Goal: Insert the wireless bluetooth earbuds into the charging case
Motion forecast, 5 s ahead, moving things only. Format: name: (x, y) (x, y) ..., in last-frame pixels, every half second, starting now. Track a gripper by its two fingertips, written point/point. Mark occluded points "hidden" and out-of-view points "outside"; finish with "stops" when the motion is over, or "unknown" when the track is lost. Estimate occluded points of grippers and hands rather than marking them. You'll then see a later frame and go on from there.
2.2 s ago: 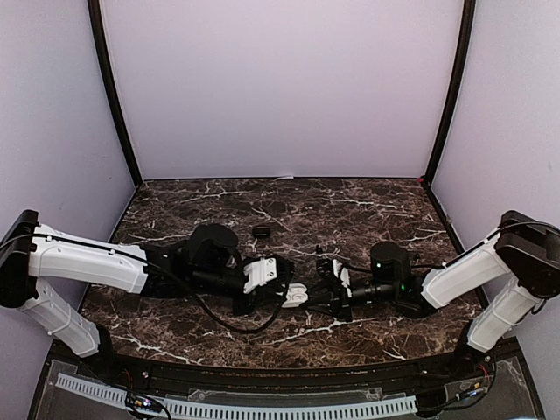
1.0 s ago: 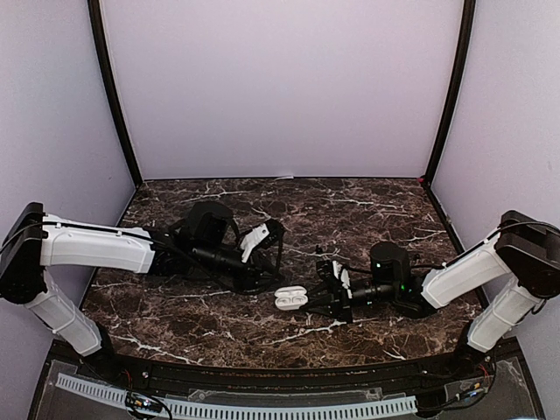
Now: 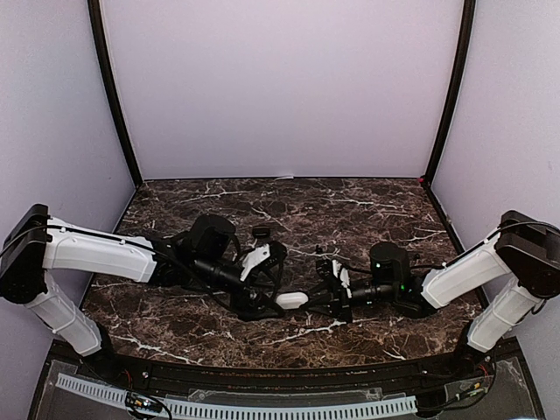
white charging case: (291, 300) (292, 302) (292, 302) (248, 265) (220, 252) (212, 252) stops
robot's left gripper: (280, 286)/(283, 315) (287, 303)/(288, 326) (287, 306)/(287, 315) (246, 271)/(251, 276) (215, 260)/(221, 260) (206, 254)/(223, 251) (176, 246)/(201, 244) (167, 240)/(189, 238) (175, 237)/(195, 241) stops
robot's right gripper: (302, 306)/(302, 299) (302, 307)/(302, 300) (302, 309)/(301, 300) (305, 303)/(308, 280) (314, 272)/(329, 254) (326, 256)/(349, 243) (314, 243)/(344, 233) (371, 245)/(401, 250) (391, 262)/(415, 269) (390, 268)/(410, 273) (385, 269)/(403, 273)

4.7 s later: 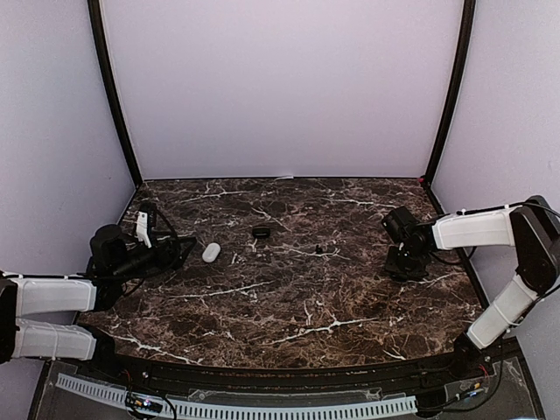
black oval charging case: (398, 275) (372, 282) (312, 315) (300, 321) (300, 321) (299, 321) (296, 319) (287, 314) (281, 316) stops
robot's left gripper: (174, 233)/(194, 240) (177, 235)/(196, 242) (178, 239)/(198, 245) (175, 238)/(194, 238) (228, 267)/(239, 273) (249, 295)/(257, 302) (251, 293)/(258, 300) (252, 295)/(260, 302) (255, 296)/(263, 303) (255, 300)/(263, 311) (255, 309)/(260, 329)
robot's right gripper: (391, 269)/(409, 273) (361, 275)/(379, 275) (306, 319)/(317, 306) (293, 324)/(304, 298) (311, 302)/(324, 292) (313, 323)/(319, 322) (304, 321)/(310, 321) (291, 311)/(300, 311) (278, 305)/(288, 305) (281, 304)/(292, 302) (290, 316)/(300, 317)

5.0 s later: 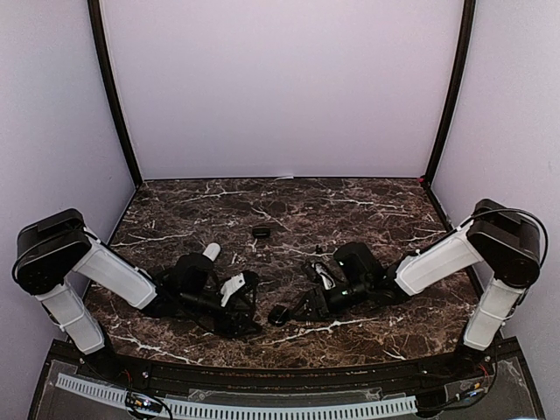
black oval charging case: (278, 315) (278, 316) (278, 316) (279, 317) (280, 318) (282, 301) (283, 311) (280, 308) (277, 307) (277, 307) (272, 313)
robot's left gripper: (255, 309)/(260, 329) (260, 317)/(262, 330) (268, 321)/(269, 333) (271, 319)/(273, 332) (272, 315)/(275, 327) (268, 302)/(272, 327) (265, 296)/(267, 324) (272, 302)/(271, 325) (276, 301)/(275, 313) (275, 302)/(274, 312) (269, 309)/(268, 319)
robot's right gripper: (291, 316)/(301, 317) (284, 315)/(293, 316) (280, 313)/(288, 315) (281, 315)/(289, 316) (285, 317)/(288, 318) (284, 303)/(288, 300) (286, 312)/(288, 307) (283, 310)/(285, 305) (282, 307)/(283, 301) (285, 307)/(288, 296) (298, 284)/(304, 274)

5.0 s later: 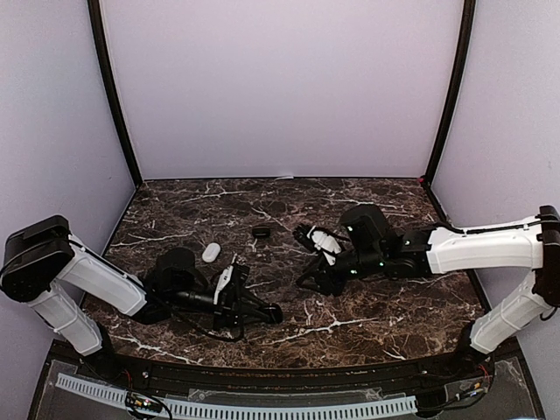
black oval charging case: (271, 313) (273, 278) (276, 257) (277, 256) (277, 258) (277, 261) (282, 271) (280, 269) (275, 272) (271, 277) (270, 279)
robot's left gripper: (268, 307)/(267, 318) (266, 273)/(267, 283) (269, 253)/(270, 263) (269, 252)/(271, 261) (270, 254)/(271, 264) (271, 253)/(272, 270) (246, 250)/(250, 283) (243, 263)/(249, 293) (262, 277)/(265, 302) (269, 276)/(270, 295) (270, 282)/(270, 291)
robot's right gripper: (297, 283)/(304, 273) (296, 290)/(302, 270) (283, 283)/(283, 266) (281, 275)/(281, 264) (280, 272)/(281, 262) (281, 270)/(281, 263) (291, 278)/(291, 271) (289, 273)/(288, 266) (280, 280)/(280, 272) (278, 283)/(277, 276) (277, 287)/(276, 280)

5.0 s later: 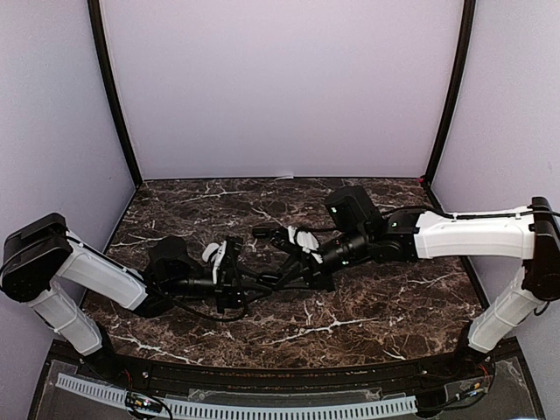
black oval charging case: (270, 279) (269, 278) (270, 278) (272, 281) (271, 292) stops
robot's left gripper: (270, 282)/(270, 291) (271, 284)/(270, 294) (270, 281)/(269, 290) (271, 287)/(269, 296) (271, 294)/(269, 304) stops
robot's right gripper: (277, 287)/(276, 280) (276, 288)/(276, 276) (279, 281)/(279, 270) (283, 269)/(284, 258) (285, 261)/(288, 248) (286, 292)/(282, 267) (278, 297)/(276, 274) (276, 295)/(276, 275) (277, 279)/(279, 265) (280, 276)/(282, 261) (278, 305)/(275, 281)

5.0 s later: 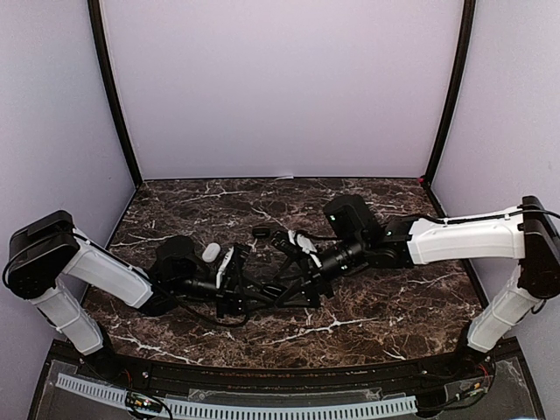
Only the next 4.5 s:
black oval charging case: (273, 292) (273, 293) (273, 294) (274, 294) (274, 295) (275, 297) (276, 297) (275, 296) (256, 285) (251, 281)
robot's left gripper: (274, 295)/(273, 304) (274, 298)/(272, 307) (274, 299)/(272, 308) (274, 299)/(272, 308) (274, 303)/(271, 311) (274, 302)/(272, 311) (275, 303)/(273, 312) (272, 301)/(271, 309) (253, 291)/(253, 299) (249, 288)/(249, 295)
robot's right gripper: (277, 306)/(274, 281) (274, 304)/(273, 285) (277, 299)/(275, 284) (279, 298)/(278, 284) (281, 291)/(280, 279) (282, 293)/(280, 277) (283, 292)/(281, 271) (296, 264)/(308, 239) (311, 242)/(325, 236) (313, 243)/(321, 239)

